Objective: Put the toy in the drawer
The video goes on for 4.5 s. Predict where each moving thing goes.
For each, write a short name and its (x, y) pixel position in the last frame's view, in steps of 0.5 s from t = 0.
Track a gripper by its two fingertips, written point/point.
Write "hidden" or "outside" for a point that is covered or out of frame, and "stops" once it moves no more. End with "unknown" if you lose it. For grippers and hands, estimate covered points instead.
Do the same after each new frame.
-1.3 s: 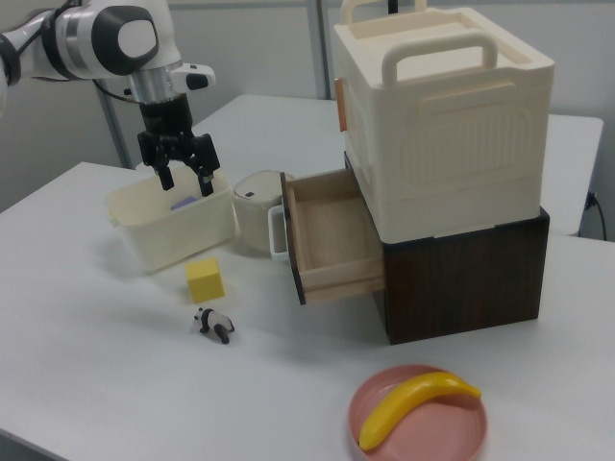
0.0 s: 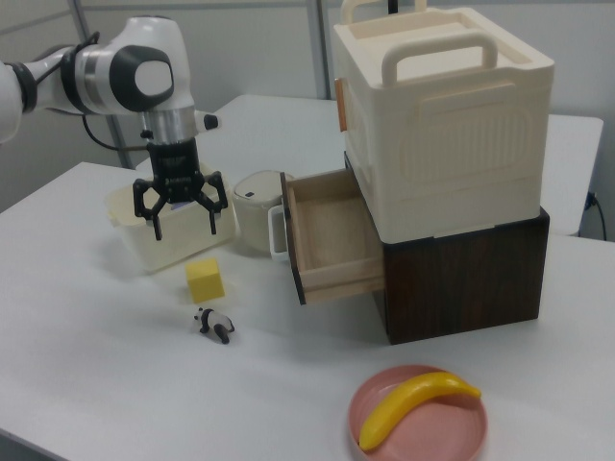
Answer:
black and white toy panda: (214, 324) (214, 324) (214, 324) (215, 325) (218, 313) (231, 235) (266, 202) (314, 199) (323, 217) (325, 220)
gripper: (215, 235)/(165, 241) (225, 270)/(178, 282) (226, 293)/(183, 310) (225, 311)/(192, 326) (214, 311)/(200, 318) (216, 215)/(202, 222) (270, 167)/(256, 174) (316, 181)/(303, 188) (330, 189)/(298, 203) (296, 163)/(254, 174)

